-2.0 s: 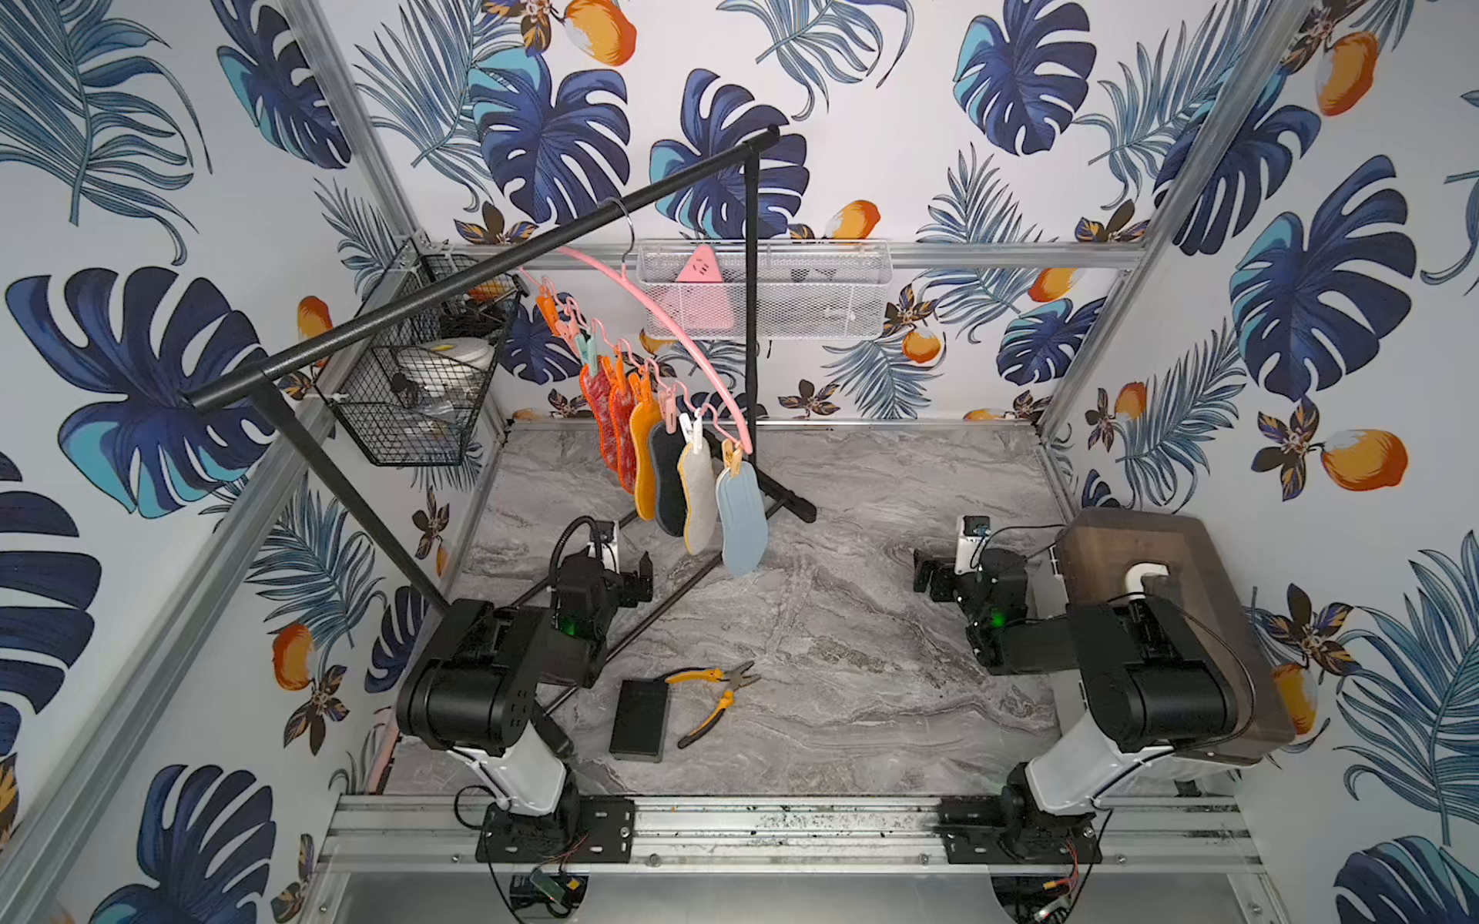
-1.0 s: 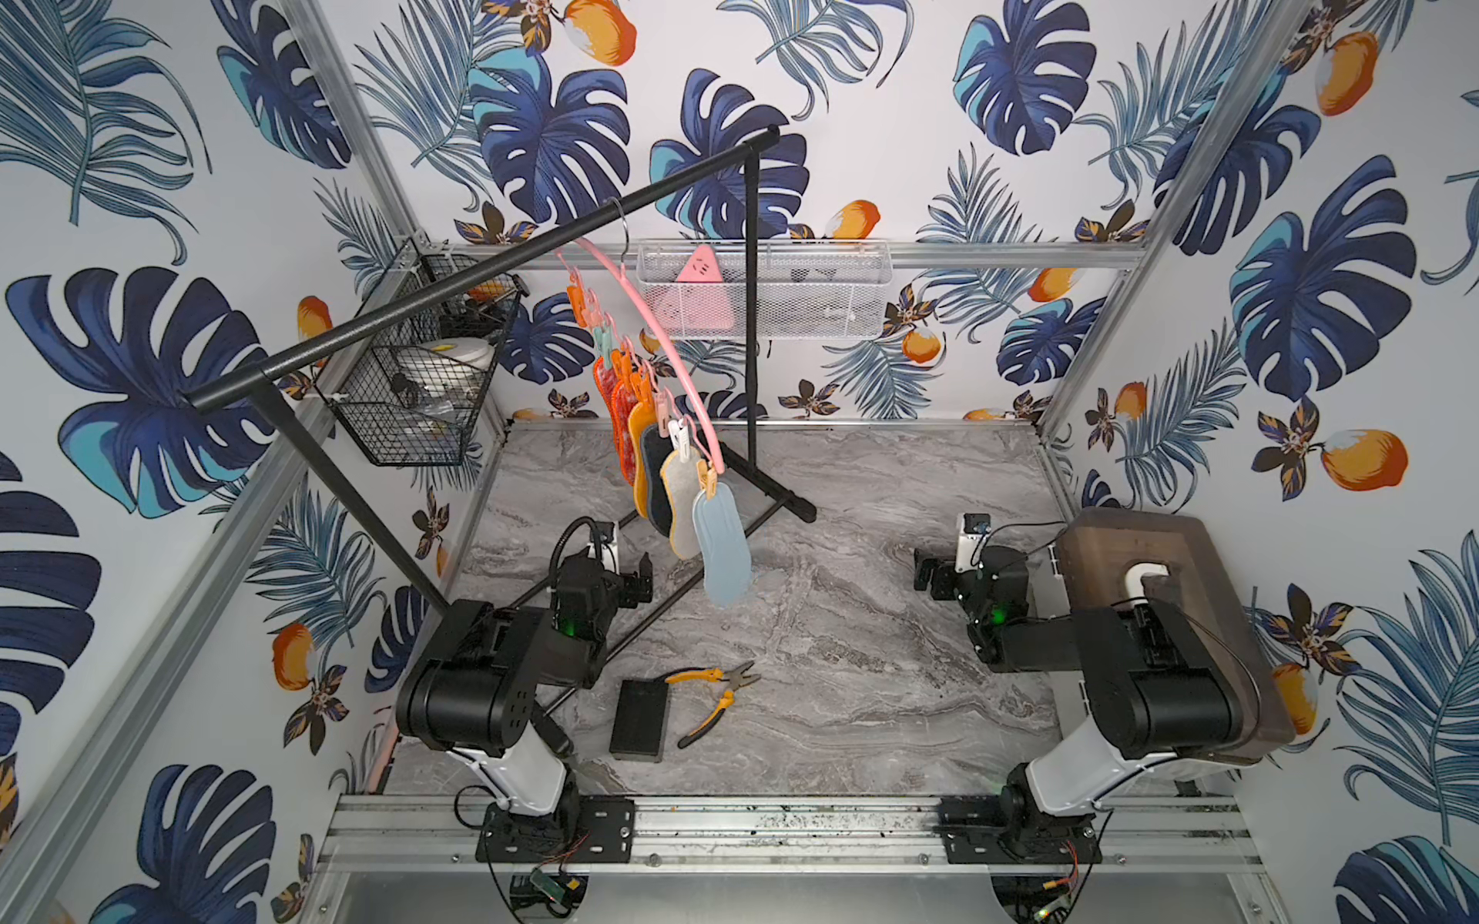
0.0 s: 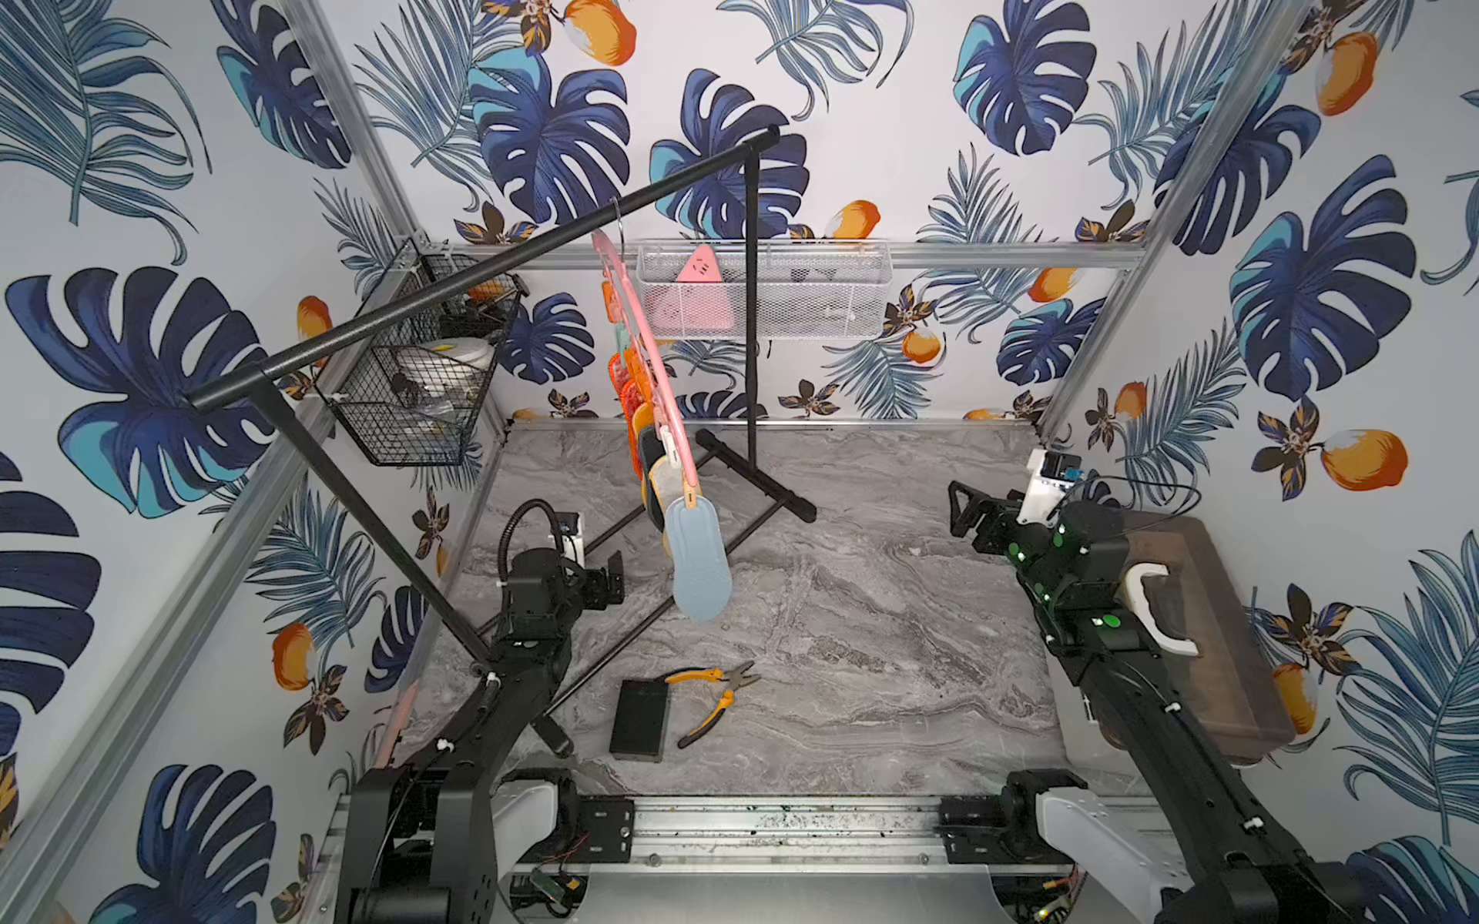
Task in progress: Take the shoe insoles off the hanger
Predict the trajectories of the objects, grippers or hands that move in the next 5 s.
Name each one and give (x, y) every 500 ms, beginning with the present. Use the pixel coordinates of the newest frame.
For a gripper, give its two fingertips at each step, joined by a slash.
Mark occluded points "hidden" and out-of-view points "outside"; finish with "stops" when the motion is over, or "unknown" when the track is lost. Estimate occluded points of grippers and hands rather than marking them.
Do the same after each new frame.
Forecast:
black clothes rack: (527, 439) (527, 439) (524, 436) (521, 433) (520, 432) (520, 432) (524, 426) (548, 411) (652, 390) (752, 367) (778, 375)
pink clip hanger: (647, 353) (647, 353) (643, 353) (631, 350) (634, 353) (632, 356) (641, 354) (652, 351) (719, 326) (816, 290) (826, 282)
light blue insole: (696, 557) (689, 560) (678, 561) (656, 557) (659, 561) (666, 566) (676, 564) (691, 566) (756, 533) (882, 484) (908, 452)
white and yellow insole: (670, 511) (670, 512) (660, 513) (644, 507) (649, 508) (650, 510) (660, 509) (670, 508) (734, 479) (844, 446) (863, 424)
dark grey insole: (656, 483) (660, 483) (654, 480) (638, 474) (648, 476) (650, 476) (655, 476) (661, 474) (721, 452) (821, 428) (835, 408)
orange-yellow insole: (647, 457) (656, 456) (656, 455) (641, 451) (658, 451) (659, 450) (659, 450) (659, 448) (713, 427) (808, 408) (813, 396)
red patterned insole: (638, 432) (645, 429) (644, 426) (632, 421) (649, 421) (654, 420) (654, 420) (652, 416) (702, 397) (789, 385) (777, 371)
red patterned insole: (629, 402) (636, 398) (635, 396) (626, 391) (642, 391) (645, 390) (645, 392) (642, 388) (694, 377) (773, 371) (756, 365)
robot's left gripper: (561, 552)/(619, 555) (563, 562)/(619, 577) (564, 602)/(617, 630) (562, 618)/(614, 649) (557, 635)/(609, 666) stops
robot's right gripper: (952, 485)/(1007, 493) (825, 513)/(872, 502) (771, 521)/(810, 513) (774, 509)/(813, 501) (771, 505)/(804, 494) (777, 499)/(802, 488) (791, 510)/(805, 503) (822, 539)/(836, 533) (867, 573)/(883, 571) (910, 586)/(928, 589) (911, 600)/(928, 603)

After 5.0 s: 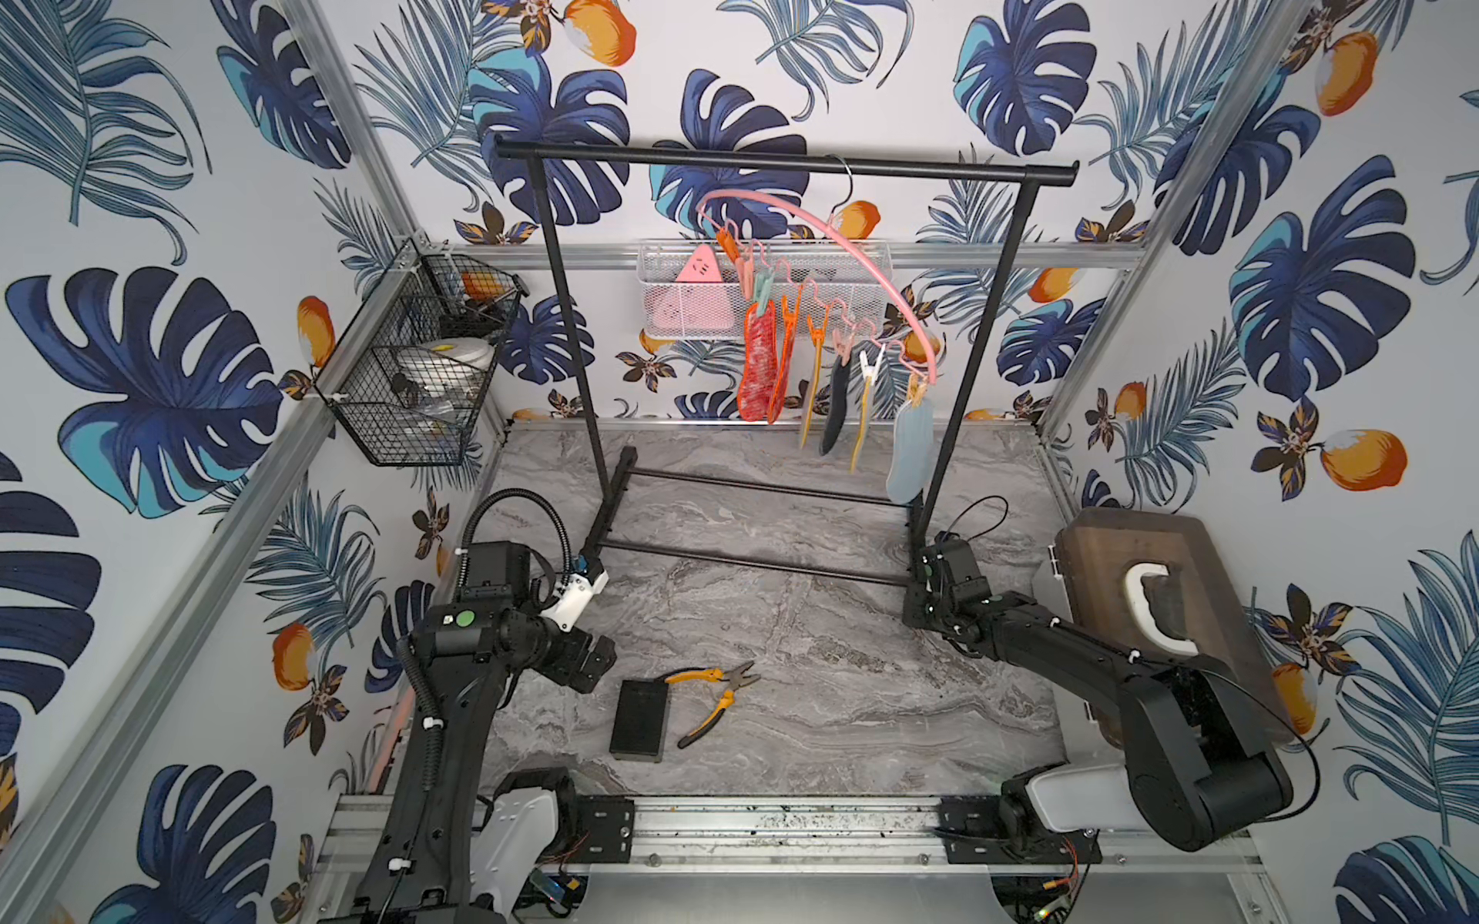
black clothes rack: (779, 377) (780, 406) stops
pink clip hanger: (825, 282) (809, 351) (832, 362) (816, 358) (825, 360) (822, 345) (820, 366) (820, 359) stops
light blue insole: (908, 450) (869, 558) (856, 570) (739, 558) (682, 534) (743, 530) (761, 590) (814, 564) (876, 546) (899, 552) (881, 553)
white and yellow insole: (862, 423) (829, 519) (838, 520) (759, 512) (749, 508) (767, 483) (787, 544) (809, 517) (844, 513) (863, 516) (844, 506)
dark grey insole: (834, 407) (810, 497) (825, 501) (772, 493) (779, 502) (787, 468) (805, 515) (797, 483) (826, 492) (838, 495) (820, 481)
orange-yellow insole: (811, 395) (792, 472) (815, 472) (787, 465) (814, 487) (805, 436) (820, 486) (796, 460) (806, 467) (813, 469) (803, 458)
red patterned insole: (774, 370) (772, 445) (805, 444) (806, 446) (844, 471) (823, 415) (838, 464) (796, 429) (788, 445) (789, 447) (785, 432)
red patterned insole: (753, 365) (752, 427) (798, 430) (820, 424) (875, 458) (840, 395) (841, 436) (791, 399) (772, 422) (765, 428) (766, 412)
robot's left gripper: (561, 631)/(613, 660) (564, 615)/(616, 645) (579, 577)/(629, 611) (597, 570)/(643, 606) (612, 570)/(652, 611) (626, 545)/(661, 589) (637, 534)/(667, 571) (650, 527)/(674, 567) (666, 540)/(689, 582) (704, 539)/(734, 581) (716, 547)/(743, 591)
robot's right gripper: (910, 603)/(927, 606) (907, 621)/(928, 626) (903, 609)/(936, 618) (919, 607)/(956, 620) (929, 586)/(966, 593) (907, 580)/(940, 577) (880, 589)/(905, 573) (848, 581)/(865, 552) (855, 572)/(877, 537) (910, 546)/(941, 526) (900, 531)/(920, 511)

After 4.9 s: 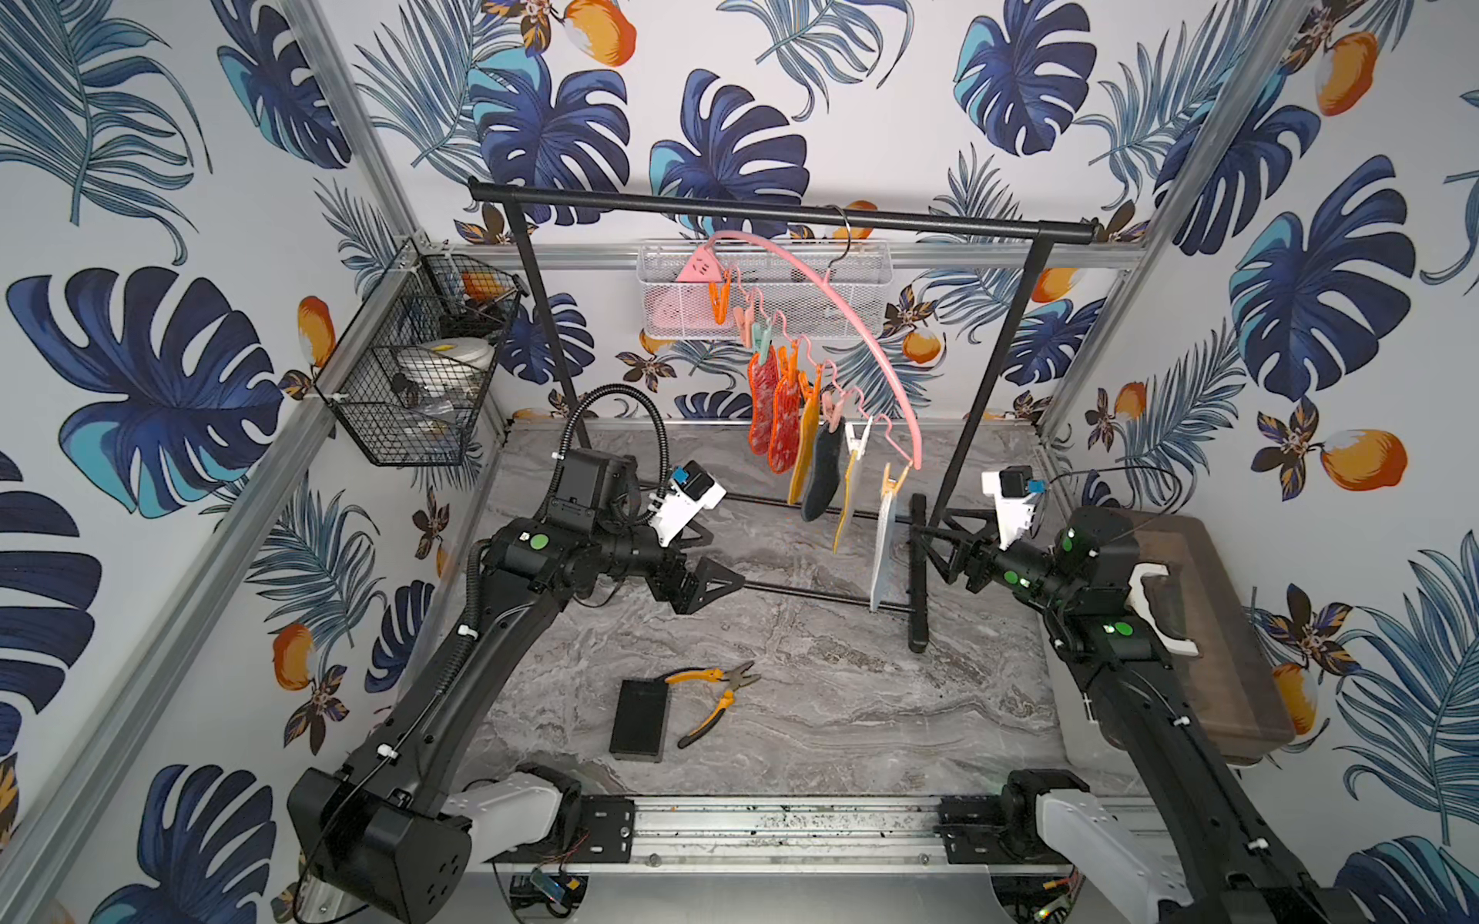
pink clip hanger: (811, 346) (823, 356) (821, 359) (818, 360) (817, 369) stops
light blue insole: (883, 550) (876, 561) (846, 584) (818, 578) (801, 590) (783, 595) (788, 597) stops
white and yellow insole: (846, 499) (839, 527) (832, 527) (795, 531) stops
dark grey insole: (820, 471) (820, 506) (810, 494) stops
orange-yellow insole: (802, 450) (806, 480) (798, 467) (793, 471) (804, 467) stops
red patterned insole: (783, 423) (788, 457) (783, 442) (793, 439) (811, 437) (809, 434) (824, 436) (811, 433) stops
red patterned insole: (763, 404) (776, 434) (775, 422) (790, 413) (812, 411) (808, 406) (825, 412) (812, 406) stops
robot's left gripper: (713, 539)/(742, 582) (724, 550)/(746, 597) (724, 553)/(745, 602) (730, 551)/(748, 602) (757, 542)/(770, 593) (771, 547)/(779, 583) (776, 566)/(778, 579) (775, 576)/(776, 580) stops
robot's right gripper: (913, 530)/(939, 514) (881, 528)/(897, 500) (846, 556)/(850, 526) (834, 553)/(834, 541) (824, 550)/(824, 545) (814, 553)/(814, 546) (814, 555)/(814, 539) (817, 548)/(828, 498) (800, 540)/(804, 494) (791, 530)/(791, 492) (786, 518)/(785, 497)

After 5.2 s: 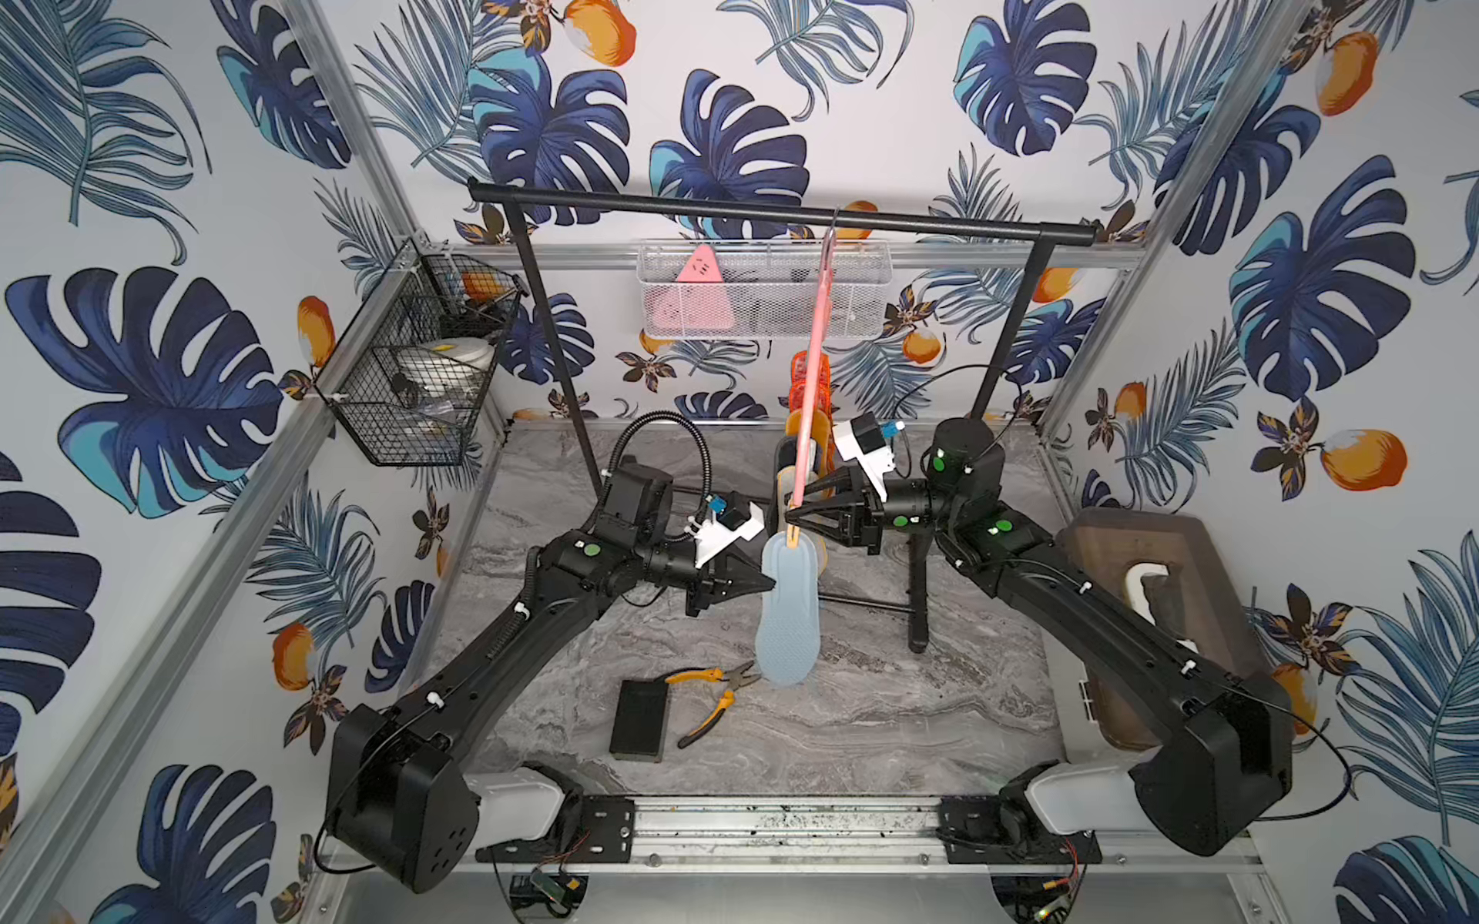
light blue insole: (788, 608) (781, 617) (763, 679) (788, 714) (800, 725) stops
white and yellow insole: (800, 524) (793, 522) (804, 524) (797, 524) (813, 527) (825, 528) (840, 518) (850, 516) stops
dark grey insole: (797, 492) (802, 492) (795, 492) (797, 494) (795, 497) (804, 497) (814, 496) (827, 494) stops
red patterned insole: (809, 430) (813, 430) (809, 430) (804, 434) (797, 439) stops
red patterned insole: (809, 402) (813, 402) (809, 400) (802, 409) (795, 411) (783, 418) (775, 426) stops
robot's left gripper: (772, 581)/(773, 585) (767, 592)/(768, 596) (760, 652)/(760, 656) (791, 683)/(791, 686) (814, 690)/(814, 694) (817, 685)/(817, 688) (822, 678)/(823, 690) (817, 665)/(819, 689) (783, 652)/(786, 681) (790, 577)/(802, 624) (783, 521)/(808, 564)
robot's right gripper: (786, 516)/(785, 501) (788, 515)/(788, 504) (795, 521)/(797, 503) (803, 530)/(818, 494) (843, 548)/(876, 517) (891, 556)/(939, 538) (915, 584)/(965, 585) (899, 586)/(946, 579) (901, 573)/(948, 564) (915, 543)/(958, 542) (903, 539)/(942, 535)

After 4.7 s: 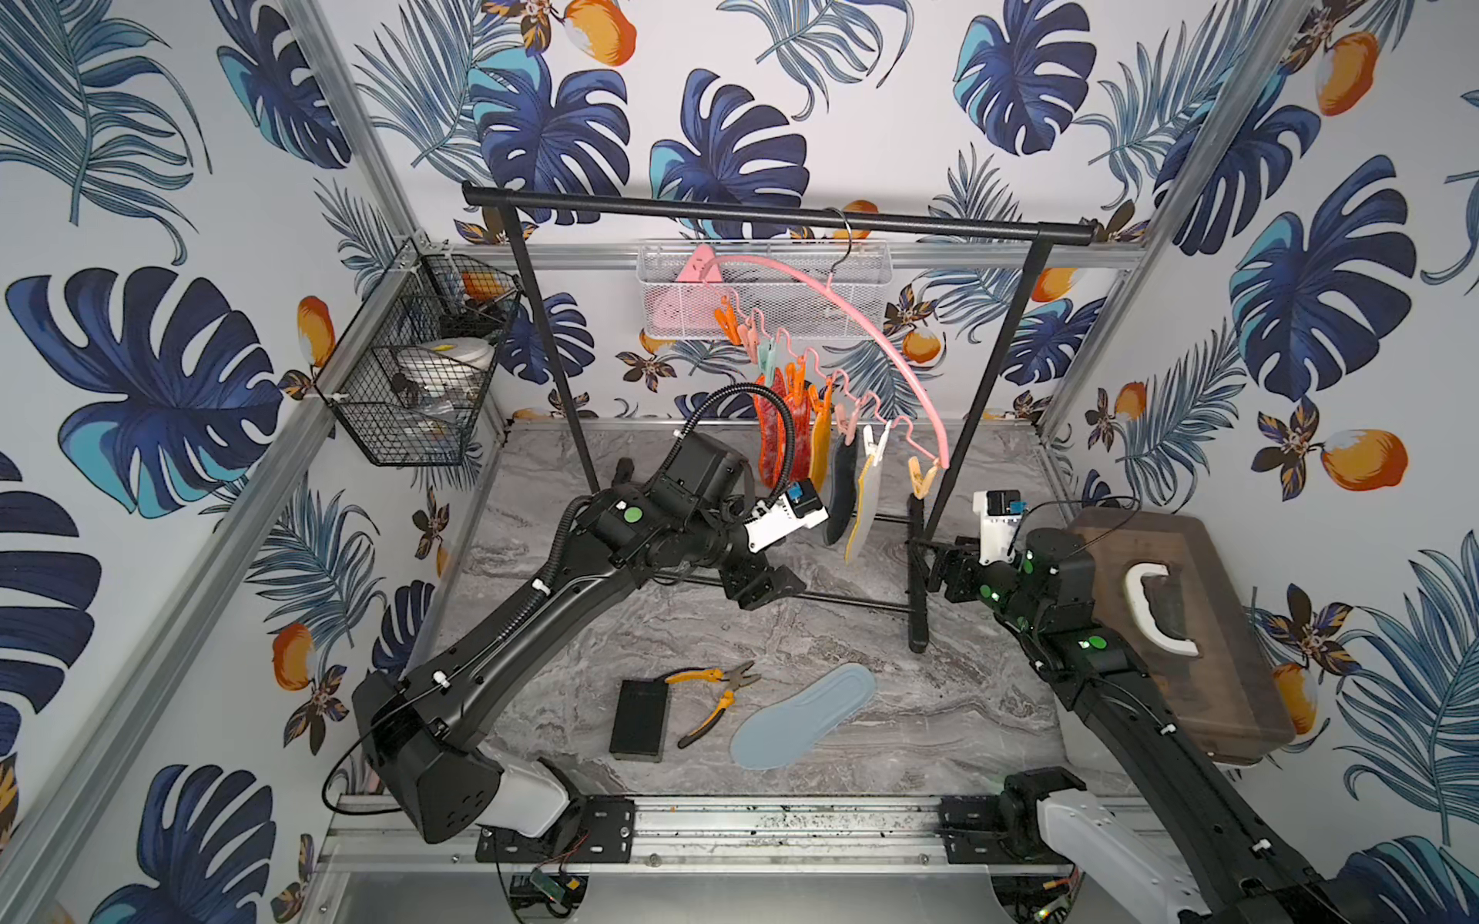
white and yellow insole: (862, 504) (853, 517) (850, 515) (846, 520) (839, 536) (833, 551) (827, 555) (822, 559) (817, 561) stops
dark grey insole: (839, 490) (830, 501) (832, 494) (820, 494) (818, 498) (815, 502) (810, 503) (805, 505) stops
robot's left gripper: (783, 541)/(802, 588) (788, 508)/(814, 550) (811, 522)/(831, 562) (829, 516)/(846, 552) (843, 528)/(844, 531) (824, 569)/(825, 573) (814, 580)/(814, 584) stops
robot's right gripper: (913, 543)/(955, 541) (901, 530)/(939, 524) (902, 526)/(940, 517) (909, 529)/(950, 520) (905, 527)/(944, 516) (876, 539)/(889, 507) (840, 497)/(845, 468) (831, 496)/(823, 471) (821, 494)/(812, 476) (818, 489)/(809, 472) (807, 496)/(799, 479)

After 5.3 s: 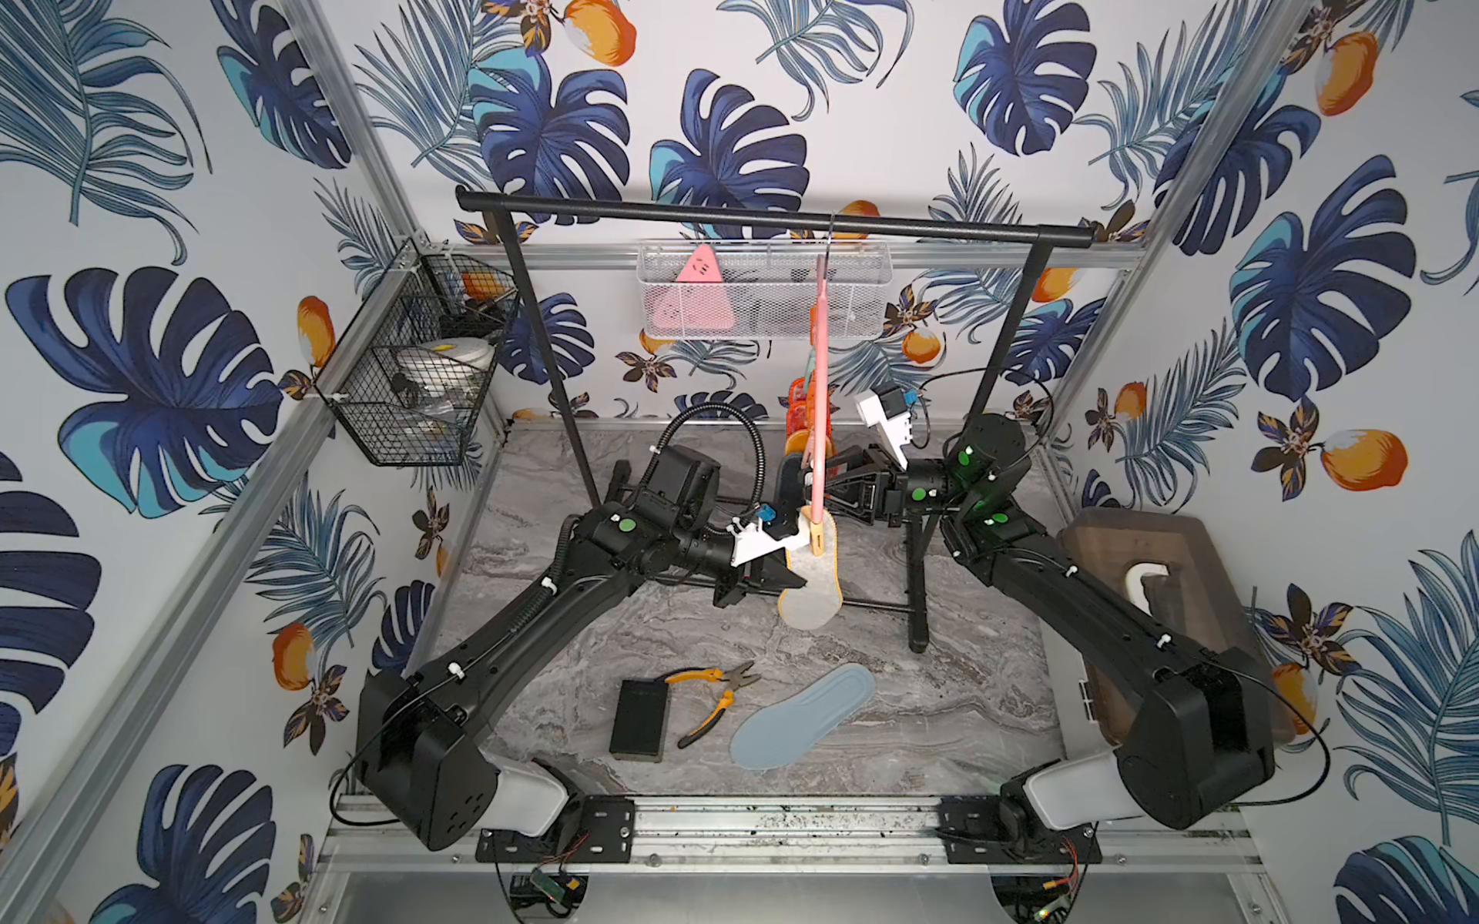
white and yellow insole: (809, 566) (795, 575) (758, 598) (686, 575) (594, 594) (562, 628) (554, 649) stops
robot's left gripper: (802, 579)/(802, 583) (792, 579)/(792, 583) (753, 604)/(753, 607) (686, 578)/(687, 581) (603, 577)/(605, 580) (556, 621)/(558, 623) (547, 640)/(552, 646) (543, 624)/(563, 648) (569, 557)/(594, 583) (576, 518)/(614, 553) (584, 500)/(623, 545)
robot's right gripper: (806, 491)/(800, 477) (804, 484)/(801, 476) (806, 492)/(803, 476) (811, 523)/(821, 498) (847, 576)/(874, 553) (857, 596)/(888, 572) (856, 588)/(888, 567) (856, 589)/(889, 570) (870, 587)/(907, 569) (894, 574)/(941, 564) (897, 559)/(943, 556)

